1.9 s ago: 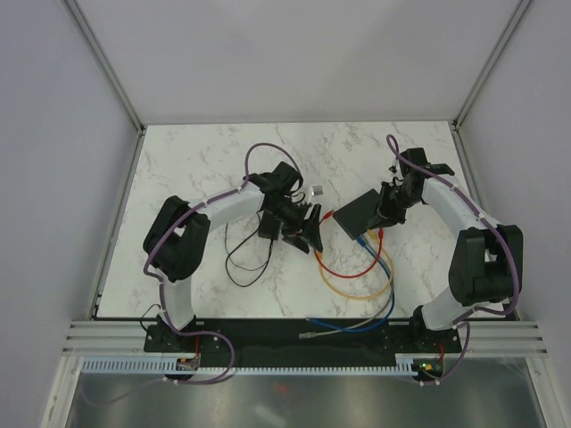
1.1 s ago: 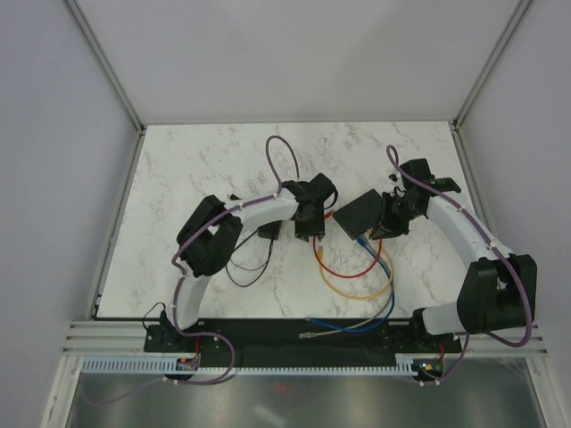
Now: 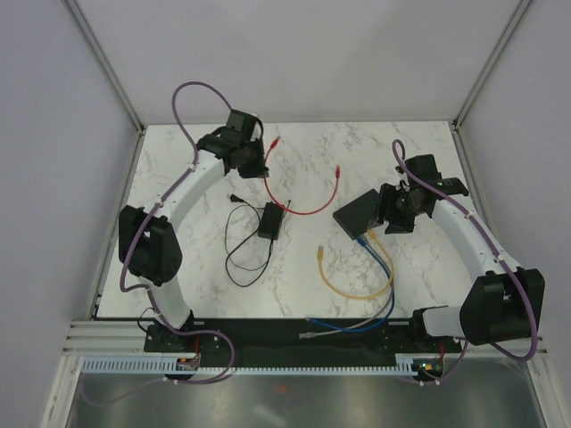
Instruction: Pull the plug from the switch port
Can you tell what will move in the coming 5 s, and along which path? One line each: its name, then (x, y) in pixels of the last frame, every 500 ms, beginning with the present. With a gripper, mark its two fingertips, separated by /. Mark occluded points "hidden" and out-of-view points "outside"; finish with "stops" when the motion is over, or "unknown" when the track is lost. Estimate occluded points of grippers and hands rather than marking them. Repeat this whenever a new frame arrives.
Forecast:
red network cable: (299, 213) (209, 181) (204, 191) (202, 201) stops
blue network cable: (390, 310) (390, 310) (390, 310) (390, 310) (390, 310) (390, 310) (388, 313) (379, 313) stops
robot's left gripper: (268, 175)/(268, 175) (182, 165)/(182, 165) (174, 181)/(174, 181) (172, 196)/(186, 182) (254, 194)/(267, 188) (328, 220)/(337, 220) (337, 222)/(346, 222) (349, 218)/(358, 218) (347, 226)/(357, 225) stops
robot's right gripper: (369, 226)/(384, 231) (365, 221)/(387, 229) (362, 223)/(388, 231) (361, 228)/(385, 236) (368, 228)/(388, 232) (370, 197)/(390, 202) (376, 202)/(393, 209) (378, 212)/(393, 219) (366, 226)/(373, 230) (367, 234)/(372, 237) (366, 235)/(371, 238)

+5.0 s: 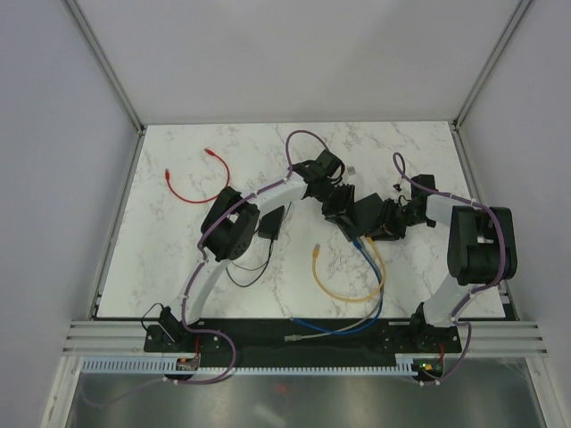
yellow network cable: (354, 300) (350, 299) (348, 298) (345, 299) (345, 302) (345, 302) (345, 300) (346, 287) (329, 227) (318, 206) (312, 203)
robot's left gripper: (349, 228)/(357, 227) (349, 229)/(357, 228) (351, 229)/(358, 228) (352, 229)/(360, 228) (335, 219)/(348, 219) (276, 207)/(289, 203) (257, 209)/(270, 204) (258, 208)/(273, 202) (276, 212)/(292, 207) (302, 210)/(319, 206) (307, 199)/(317, 197)
robot's right gripper: (366, 235)/(371, 238) (366, 236)/(368, 238) (368, 237)/(370, 239) (376, 244)/(376, 244) (363, 245)/(376, 248) (334, 283)/(343, 280) (331, 304)/(338, 299) (330, 284)/(330, 284) (320, 205)/(320, 205) (310, 167)/(310, 167) (307, 174)/(307, 174)

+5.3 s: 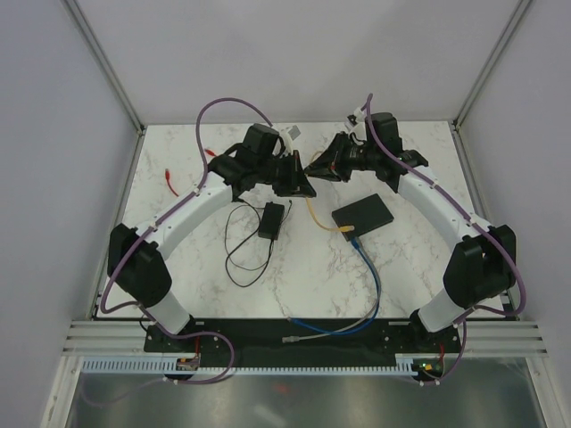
yellow network cable: (309, 202) (264, 169) (225, 150) (207, 159) (202, 176) (203, 186) (205, 192) stops
robot's left gripper: (314, 193)/(314, 193) (263, 160)/(263, 160) (220, 135)/(220, 135) (203, 156)/(203, 156) (201, 176)/(201, 176) (203, 188)/(207, 179) (204, 191)/(214, 169) (263, 180)/(277, 170) (335, 199)/(344, 196) (352, 217)/(360, 215) (350, 224)/(356, 222)
robot's right gripper: (306, 171)/(307, 172) (343, 159)/(354, 165) (349, 181)/(361, 184) (350, 180)/(362, 183) (349, 181)/(362, 184) (349, 181)/(361, 184) (339, 183)/(363, 190) (350, 198)/(364, 204) (363, 229)/(375, 235) (357, 242)/(368, 248) (361, 239)/(365, 243)

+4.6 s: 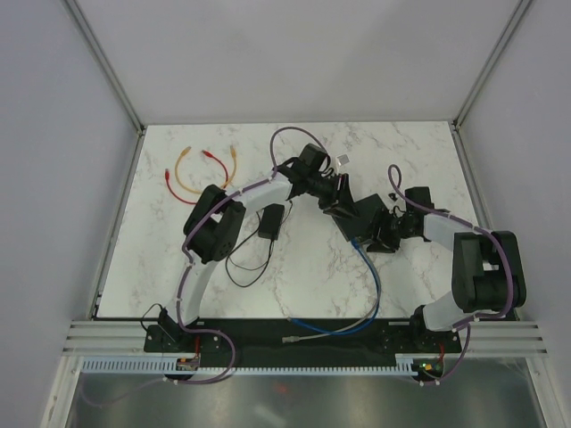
robot's left gripper: (351, 218)/(359, 216) (350, 225)/(356, 223) (349, 227)/(355, 225) (349, 228)/(355, 226) (350, 230)/(356, 228) (351, 231)/(356, 229) (353, 232)/(358, 229) stops

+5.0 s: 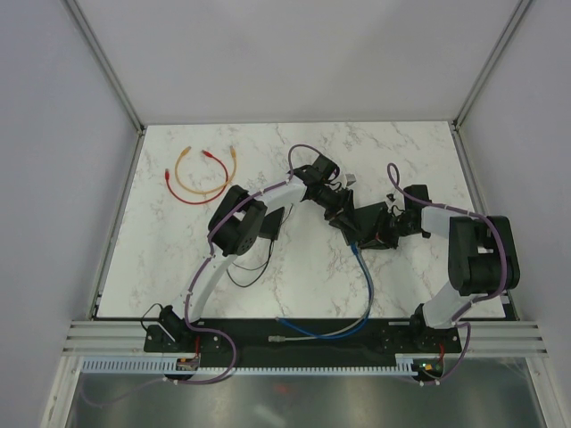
grey network cable: (360, 318) (366, 316) (372, 314) (381, 313) (381, 313) (378, 315) (379, 317) (384, 324) (385, 325) (385, 325) (376, 312)
blue network cable: (368, 315) (373, 313) (379, 311) (387, 311) (387, 311) (384, 311) (384, 311) stops
robot's left gripper: (355, 233)/(359, 231) (354, 234)/(358, 232) (353, 234)/(357, 232) (352, 234)/(357, 231) (352, 234)/(356, 231) (350, 233)/(355, 231) (350, 233)/(355, 231) (349, 233)/(354, 231) (339, 231)/(346, 228) (338, 217)/(347, 216) (339, 209)/(351, 208)
robot's right gripper: (360, 247)/(361, 247) (370, 245)/(370, 245) (368, 232)/(368, 232) (359, 235)/(364, 238) (357, 234)/(360, 236) (356, 235)/(360, 238) (361, 242)/(364, 243) (371, 245)/(378, 248) (374, 253)/(387, 255) (379, 249)/(389, 250) (386, 248)/(386, 248)

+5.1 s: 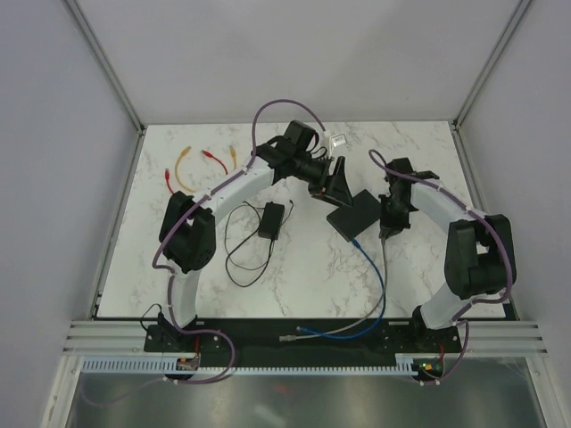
grey network cable: (374, 309) (358, 256) (355, 249) (352, 247) (344, 233) (321, 197) (265, 128) (222, 119) (200, 145) (215, 177) (223, 200)
robot's left gripper: (342, 205)/(353, 204) (347, 201)/(357, 203) (358, 229)/(365, 233) (356, 228)/(362, 231) (360, 223)/(360, 223) (325, 171)/(325, 171) (260, 114)/(260, 114) (211, 99)/(211, 99) (204, 128)/(204, 128) (217, 154)/(217, 154) (213, 160)/(223, 159)
robot's right gripper: (384, 236)/(384, 236) (375, 170)/(375, 170) (371, 160)/(371, 160) (370, 158)/(370, 158) (375, 153)/(377, 155) (375, 148)/(388, 158) (375, 153)/(388, 163) (374, 156)/(388, 165) (374, 158)/(387, 168) stops

